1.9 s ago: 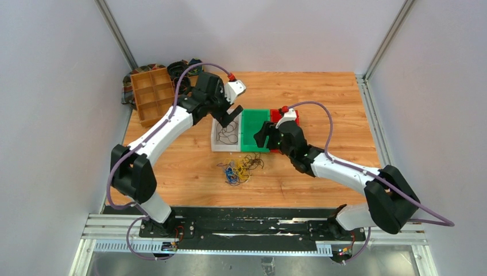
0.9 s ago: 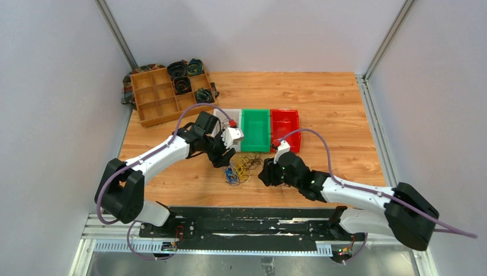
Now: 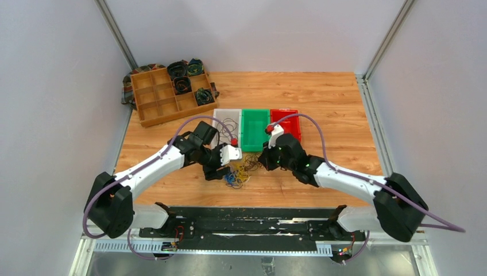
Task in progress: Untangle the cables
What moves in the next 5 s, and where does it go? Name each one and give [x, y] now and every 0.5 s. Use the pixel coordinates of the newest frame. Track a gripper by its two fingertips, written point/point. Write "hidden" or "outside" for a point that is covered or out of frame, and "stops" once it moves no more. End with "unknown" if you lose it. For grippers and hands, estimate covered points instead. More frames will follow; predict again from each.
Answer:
dark brown cable: [248, 163] [246, 162] [242, 162] [240, 161] [238, 158] [237, 157] [239, 152] [245, 144] [244, 144] [239, 139] [231, 131]
blue cable: [232, 178] [231, 176] [230, 176] [230, 176] [230, 176] [229, 177] [231, 178] [243, 175] [249, 175] [246, 179] [242, 178]
yellow cable: [241, 170] [235, 171] [232, 171] [230, 171] [229, 171] [228, 172] [227, 174] [236, 174] [241, 173] [239, 175] [236, 173]
robot's left gripper: [221, 164]/[222, 178] [228, 133]/[231, 155] [239, 134]/[240, 149] [242, 145]/[242, 145] [237, 140]/[237, 141] [239, 141]/[239, 141] [243, 132]/[243, 132] [239, 110]/[239, 110] [231, 100]/[231, 100] [221, 90]/[221, 90] [221, 79]/[221, 79]
robot's right gripper: [259, 159]/[259, 158] [252, 143]/[252, 143] [242, 148]/[242, 147] [243, 149]/[244, 148] [246, 150]/[259, 140] [242, 140]/[258, 132] [236, 145]/[252, 139] [246, 157]/[258, 154] [246, 159]/[258, 157] [246, 160]/[260, 156] [227, 150]/[240, 141]

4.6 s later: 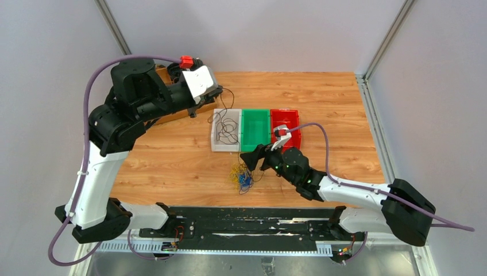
dark brown cable: [237, 137] [228, 129] [220, 120] [207, 117] [193, 124] [190, 127] [192, 124] [198, 117] [210, 109] [211, 114] [209, 125]
blue cable: [245, 181] [241, 178] [237, 174] [234, 164] [218, 170] [210, 173] [211, 172] [214, 174] [218, 180] [219, 183] [219, 184]
yellow cable: [238, 175] [235, 171] [232, 168] [230, 171] [225, 177] [223, 178] [223, 176] [226, 176] [232, 176] stops
robot's left gripper: [223, 89]/[223, 89] [217, 72]/[217, 72] [191, 46]/[191, 46] [148, 1]/[148, 1] outside outside outside outside outside outside outside
robot's right gripper: [241, 154]/[256, 149] [225, 152]/[237, 145] [229, 164]/[239, 159] [238, 173]/[248, 168] [230, 168]/[244, 159] [209, 165]/[220, 155] [203, 154]/[204, 153] [230, 168]/[230, 168] [256, 173]/[257, 173] [277, 173]/[277, 173] [287, 172]/[287, 172]

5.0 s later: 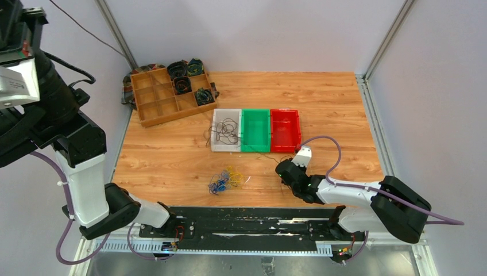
dark brown cable: [209, 126] [209, 109] [211, 101] [216, 95] [231, 128] [235, 136] [232, 135] [228, 133] [235, 153] [243, 158] [238, 158]
robot's left gripper: outside outside outside outside [140, 0]/[140, 0] [181, 11]/[181, 11] [176, 8]/[176, 8] [170, 18]/[170, 18] [186, 106]/[195, 115] [218, 129]/[225, 148] [232, 133]/[238, 148]
robot's right gripper: [287, 172]/[287, 172] [305, 170]/[305, 170] [336, 165]/[336, 166] [352, 165]/[352, 166] [334, 149]/[337, 151] [305, 143]/[318, 145] [243, 151]/[252, 142] [232, 151]/[232, 150] [238, 135]/[238, 135] [242, 131]/[242, 131] [236, 132]/[236, 131]

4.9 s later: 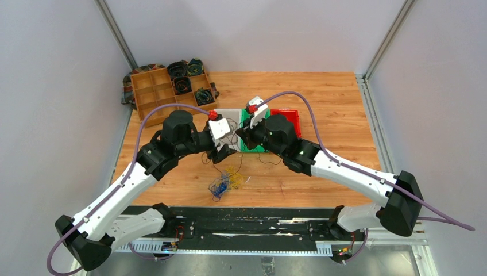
dark brown cable: [238, 158] [235, 157] [233, 156] [231, 155] [229, 151] [224, 142] [221, 131] [219, 127] [218, 125] [216, 122] [214, 127]
robot's left gripper: [231, 132]/[237, 150] [233, 131]/[237, 139] [233, 134]/[233, 134] [232, 127]/[232, 127] [220, 110]/[220, 110] [196, 53]/[196, 53] [199, 20]/[199, 20] [190, 18]/[190, 18] [184, 16]/[184, 16] outside outside
robot's right gripper: [236, 131]/[236, 131] [235, 132]/[235, 131] [231, 136]/[232, 136] [229, 139]/[230, 138] [228, 138]/[228, 138] [241, 154]/[242, 154] [247, 159]/[253, 155] [214, 143]/[225, 129] [206, 145]/[210, 140] [219, 176]/[224, 171] [223, 183]/[234, 172]

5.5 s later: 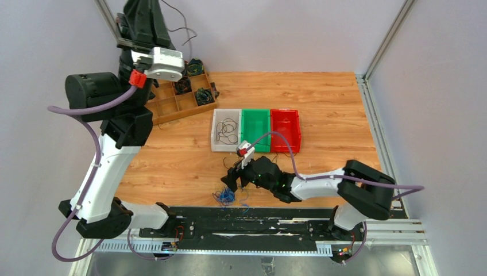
dark brown cable: [212, 133] [224, 139] [231, 141] [231, 141] [231, 137] [232, 141] [234, 145] stops
robot's left gripper: outside [194, 4]/[194, 4] [217, 17]/[217, 17] [227, 20]/[227, 20] outside [234, 29]/[234, 29] [239, 59]/[239, 59] [230, 96]/[230, 96] [226, 120]/[226, 120] [229, 123]/[229, 123] [227, 109]/[231, 121]
robot's right gripper: [221, 178]/[233, 166] [238, 147]/[254, 138] [252, 149]/[268, 143] [256, 151]/[272, 146] [258, 151]/[274, 146] [259, 150]/[275, 146] [262, 150]/[278, 146] [266, 148]/[282, 145] [268, 150]/[284, 147] [273, 150]/[289, 148] [272, 151]/[290, 149]

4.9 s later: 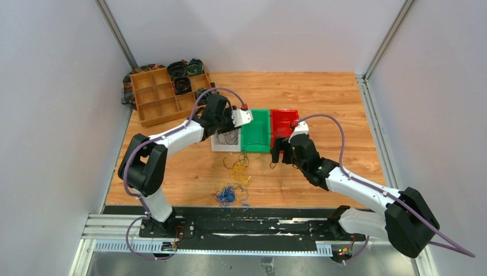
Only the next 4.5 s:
robot's left gripper: [226, 117]/[229, 126] [232, 103]/[237, 122] [234, 118]/[238, 130] [237, 119]/[240, 124] [237, 119]/[237, 119] [225, 96]/[233, 105] [219, 102]/[227, 109] [220, 100]/[229, 107] [221, 103]/[228, 106] [225, 107]/[228, 108]
robot's right gripper: [272, 150]/[290, 148] [271, 155]/[286, 152] [270, 159]/[281, 157] [271, 159]/[279, 159] [272, 160]/[277, 160] stops

